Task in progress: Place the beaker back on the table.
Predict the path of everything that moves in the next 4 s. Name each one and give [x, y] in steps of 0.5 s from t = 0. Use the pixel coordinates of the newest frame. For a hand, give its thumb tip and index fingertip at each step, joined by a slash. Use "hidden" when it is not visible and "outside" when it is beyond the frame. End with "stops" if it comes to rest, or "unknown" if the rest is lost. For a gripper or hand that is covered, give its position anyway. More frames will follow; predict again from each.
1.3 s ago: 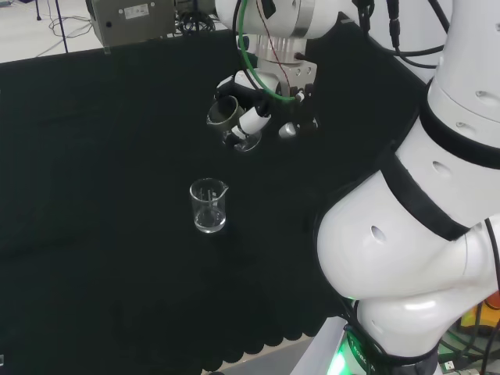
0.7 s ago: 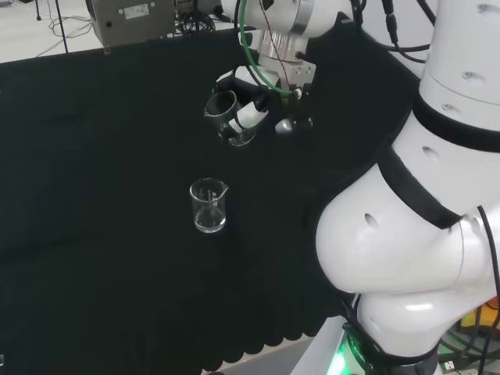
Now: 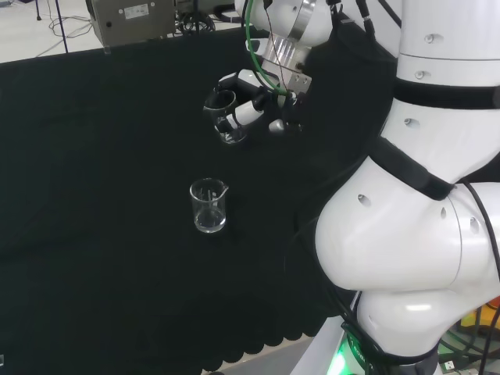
clear glass beaker: [226, 116] [224, 118] [225, 123] [224, 127] [223, 128] [223, 130] [223, 134] [225, 136] [229, 134]
white and black robot hand: [219, 128]/[215, 92] [217, 128]/[215, 95] [218, 131]/[217, 100] [217, 135]/[217, 105] [215, 136]/[216, 105] [216, 139]/[216, 108] [217, 143]/[217, 112] [219, 148]/[215, 113] [225, 145]/[219, 109]

